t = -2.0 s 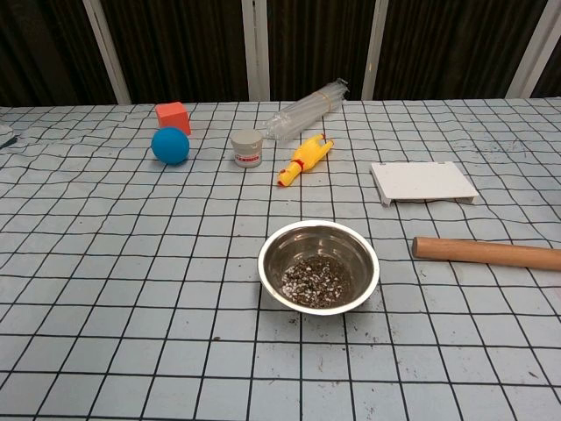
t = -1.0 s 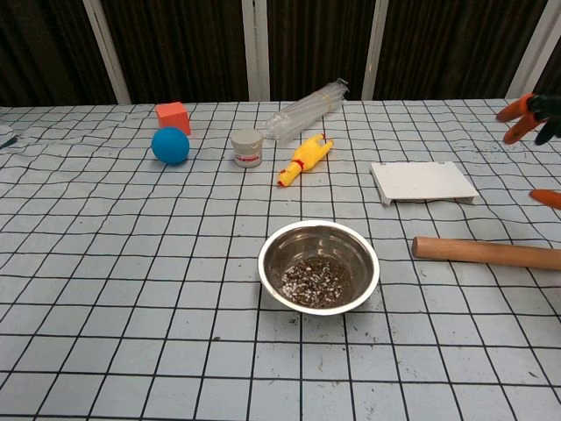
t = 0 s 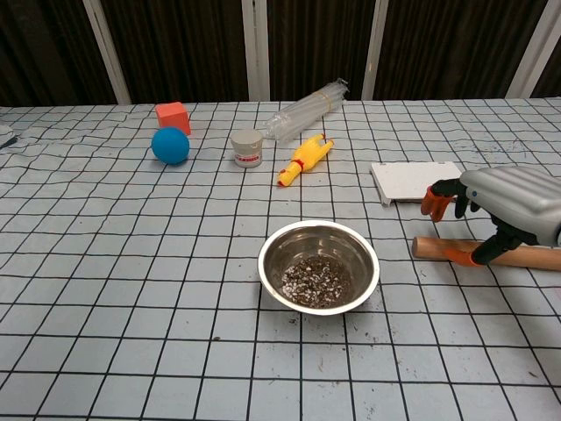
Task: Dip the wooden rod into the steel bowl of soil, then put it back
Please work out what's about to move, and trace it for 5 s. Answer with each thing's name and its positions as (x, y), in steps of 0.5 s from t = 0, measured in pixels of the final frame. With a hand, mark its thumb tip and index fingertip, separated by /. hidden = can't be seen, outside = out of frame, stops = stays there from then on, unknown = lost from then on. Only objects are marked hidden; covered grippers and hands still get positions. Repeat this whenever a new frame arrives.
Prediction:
wooden rod: (505, 255) (505, 255) (505, 255) (506, 257) (507, 255) (503, 243) (502, 241) (498, 241) (491, 221) (480, 161) (445, 129)
robot hand with orange fingertips: (444, 253)/(424, 212) (444, 254)/(424, 219) (452, 266)/(431, 232) (455, 264)/(445, 242) (457, 262)/(448, 239) (454, 247)/(446, 224) (454, 245)/(446, 221) (450, 243)/(442, 217) (446, 217)/(440, 190) (444, 134)/(448, 101) (424, 90)/(436, 51)

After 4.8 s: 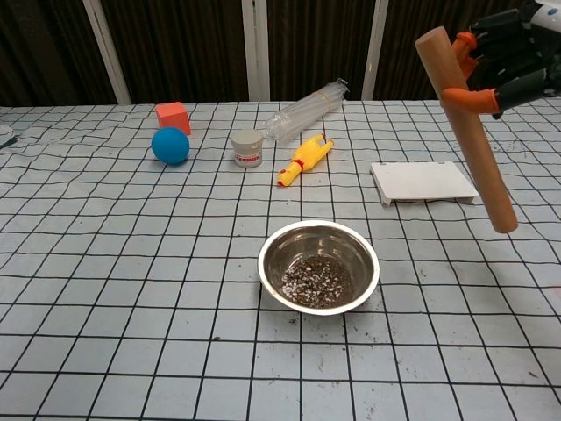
wooden rod: (469, 132) (397, 122) (344, 119) (311, 145) (308, 140) (312, 155) (315, 176) (318, 158) (326, 168) (329, 168) (384, 92)
robot hand with orange fingertips: (443, 95)/(452, 58) (387, 82)/(402, 38) (336, 69)/(352, 34) (301, 94)/(320, 61) (302, 91)/(323, 60) (306, 112)/(326, 79) (308, 138)/(325, 101) (311, 120)/(330, 82) (318, 131)/(338, 95) (322, 132)/(342, 96) (375, 44)/(395, 30)

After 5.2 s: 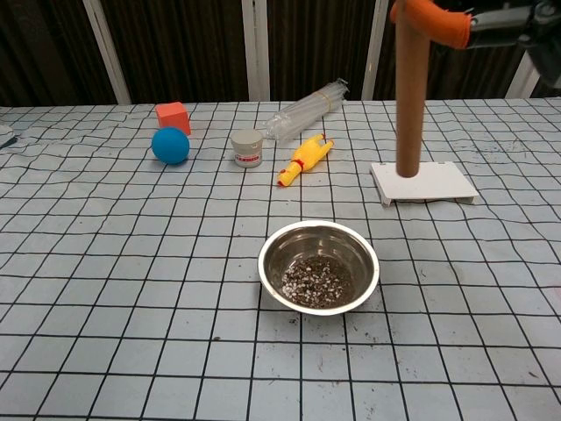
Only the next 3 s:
wooden rod: (412, 58) (517, 88) (551, 148) (550, 207) (550, 223) (550, 231) (550, 241)
robot hand with orange fingertips: (401, 3)/(421, 0) (503, 81)/(515, 42) (551, 162)/(549, 130) (533, 220)/(522, 190) (527, 235)/(500, 198) outside outside

